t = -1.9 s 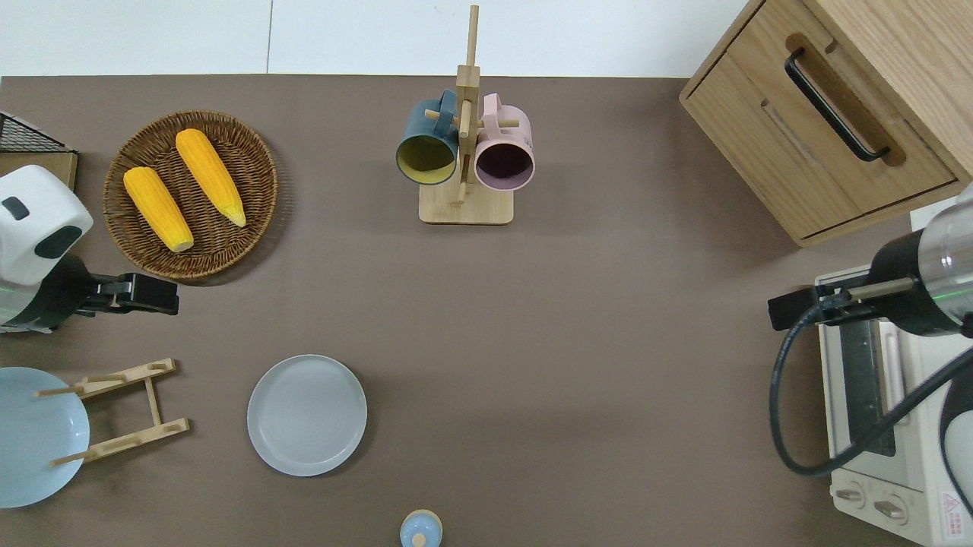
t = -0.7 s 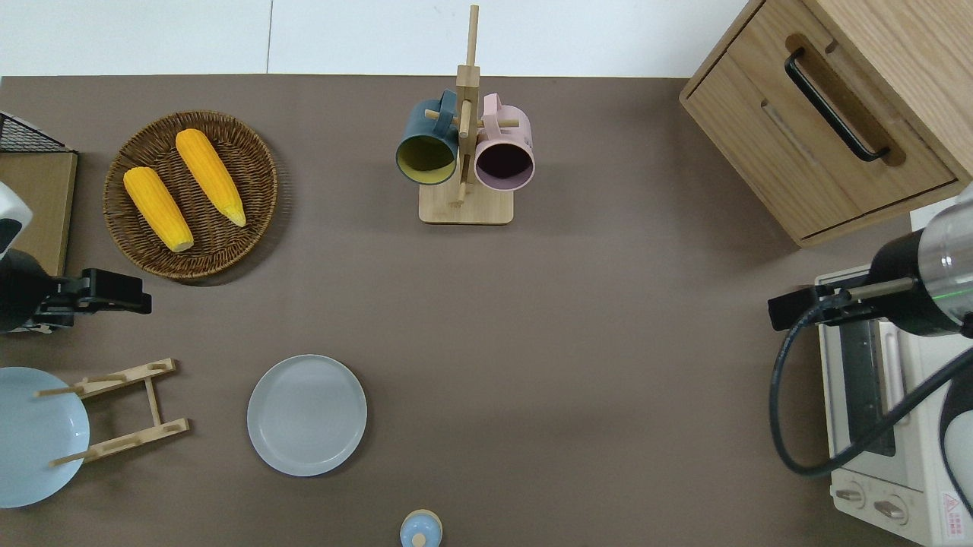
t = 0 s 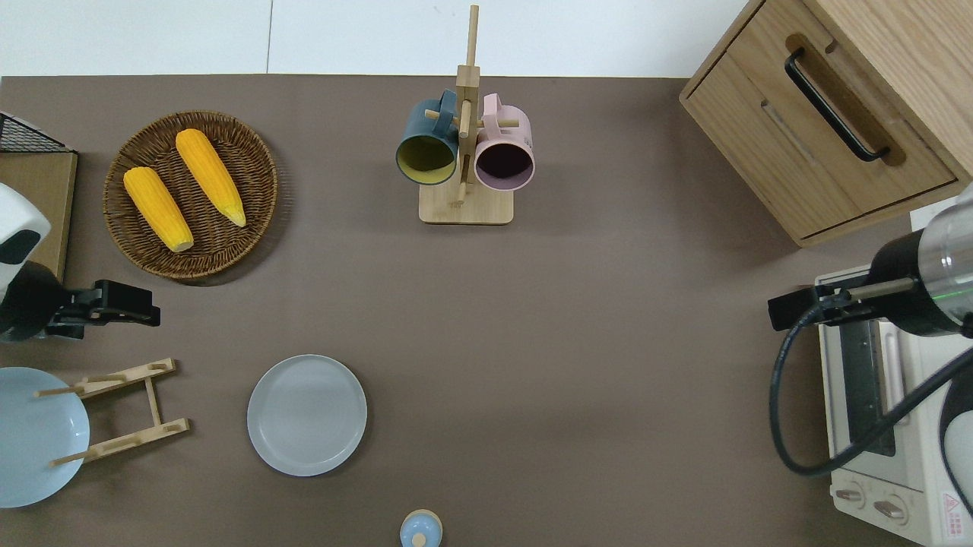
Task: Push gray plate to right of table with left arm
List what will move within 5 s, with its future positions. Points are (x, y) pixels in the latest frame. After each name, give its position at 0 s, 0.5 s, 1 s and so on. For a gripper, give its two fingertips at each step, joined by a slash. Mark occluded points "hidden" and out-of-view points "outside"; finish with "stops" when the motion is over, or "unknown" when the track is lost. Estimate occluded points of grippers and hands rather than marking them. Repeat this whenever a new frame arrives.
robot's left gripper: (156, 320)/(85, 333) (179, 345)/(111, 357) (201, 369)/(137, 380) (230, 400)/(169, 408) (250, 414)/(191, 420) (265, 419)/(208, 424) (271, 420)/(215, 425) (278, 415)/(224, 420) (273, 416)/(236, 419) (256, 416)/(253, 416) (256, 416)/(254, 416)

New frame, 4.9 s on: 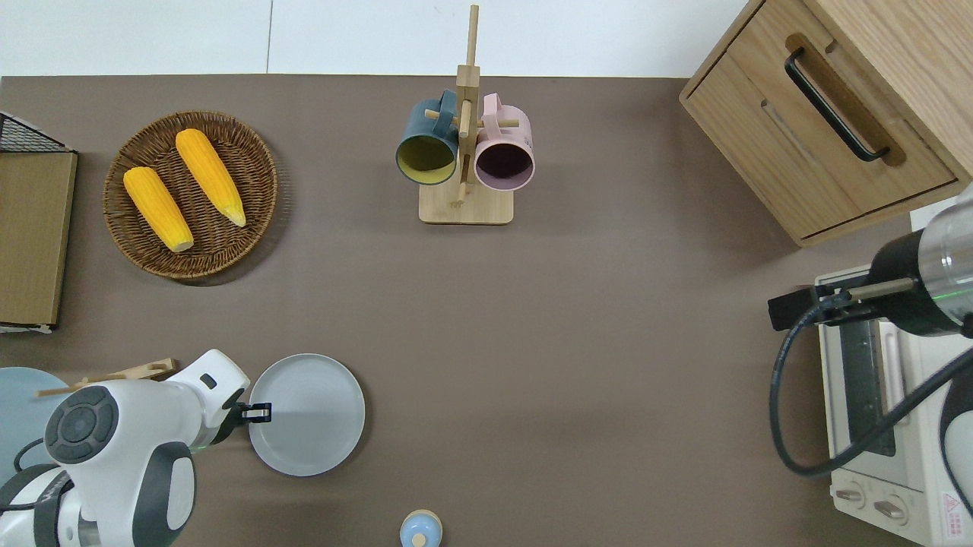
gray plate: (307, 415) (318, 408) (363, 403) (414, 394) (472, 379) (523, 368) (563, 360) (599, 355) (620, 354) (630, 354) (640, 354)
robot's left gripper: (256, 416)/(254, 416) (266, 415)/(263, 416) (306, 415)/(304, 416) (365, 412)/(363, 413) (420, 402)/(418, 402) (474, 394)/(472, 395) (515, 389)/(513, 389) (548, 382)/(546, 383) (588, 382)/(586, 383) (596, 379)/(592, 381) (599, 356)/(566, 372)

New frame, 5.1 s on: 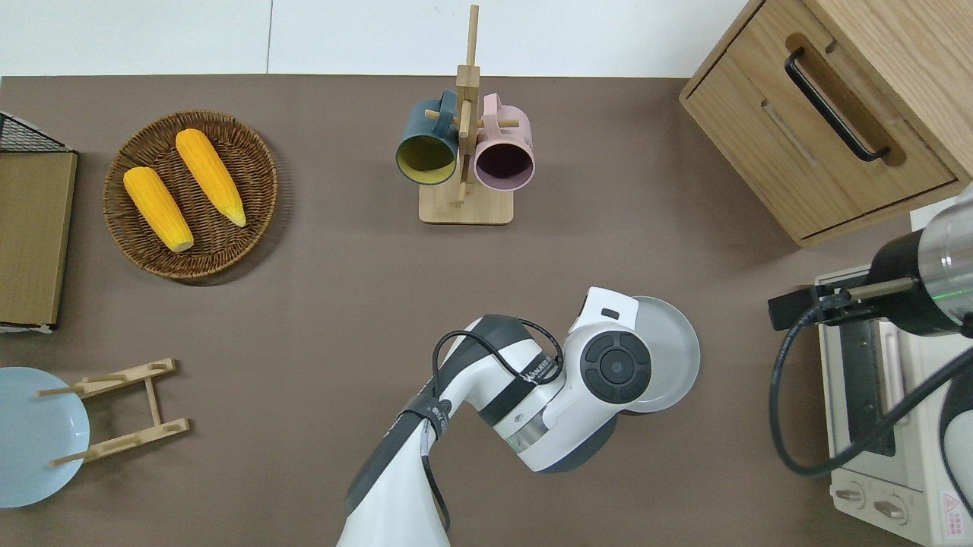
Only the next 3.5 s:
robot's left gripper: (601, 347)/(559, 369) (574, 312)/(523, 336) (461, 287)/(401, 312) (319, 276)/(244, 297) (209, 278)/(127, 293) (117, 305)/(36, 311) (120, 360)/(37, 363) (139, 363)/(59, 366)

